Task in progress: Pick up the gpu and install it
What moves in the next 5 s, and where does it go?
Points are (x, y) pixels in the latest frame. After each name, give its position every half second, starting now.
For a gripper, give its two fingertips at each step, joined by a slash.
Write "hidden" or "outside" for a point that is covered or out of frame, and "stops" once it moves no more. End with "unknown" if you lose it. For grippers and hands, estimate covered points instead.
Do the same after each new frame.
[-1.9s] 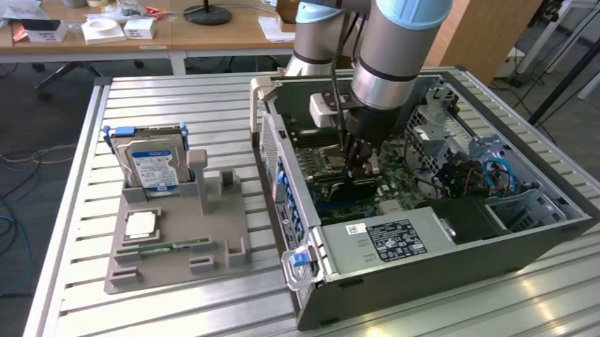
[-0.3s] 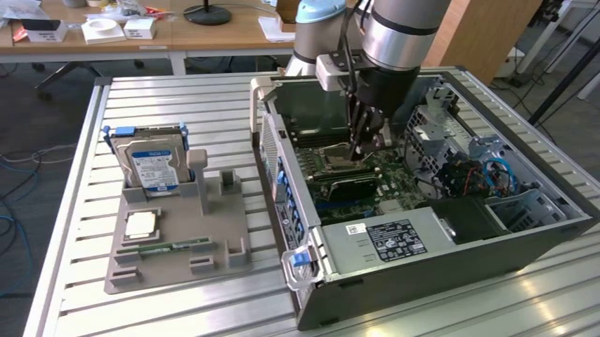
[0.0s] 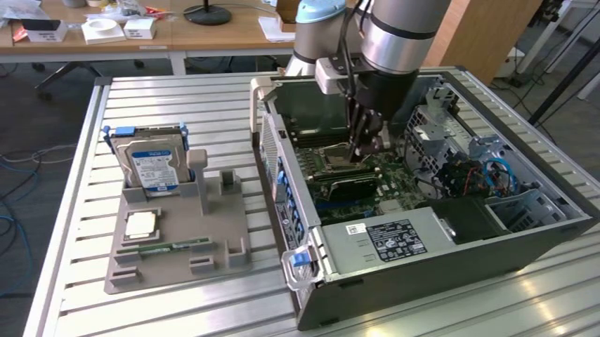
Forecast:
gripper: (353, 159)/(353, 159) (352, 162)/(352, 162) (352, 163)/(352, 163) (351, 166)/(351, 166) (350, 169)/(350, 169) (350, 169)/(350, 170) (349, 169)/(349, 169) (348, 169)/(348, 169) stops

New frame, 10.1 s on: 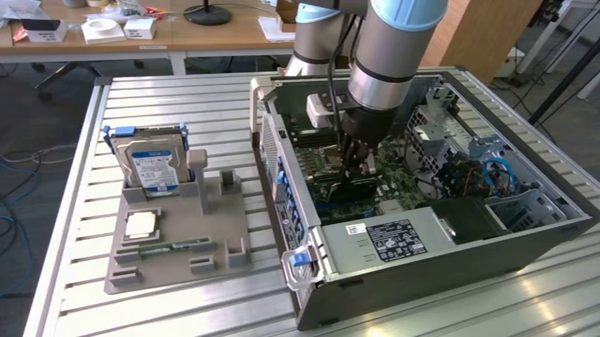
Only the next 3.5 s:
gripper: (344, 179)/(344, 179) (343, 181)/(343, 181) (343, 181)/(343, 181) (343, 180)/(343, 180) (345, 175)/(345, 175) (347, 170)/(347, 170) (349, 164)/(349, 164) (351, 158)/(351, 158)

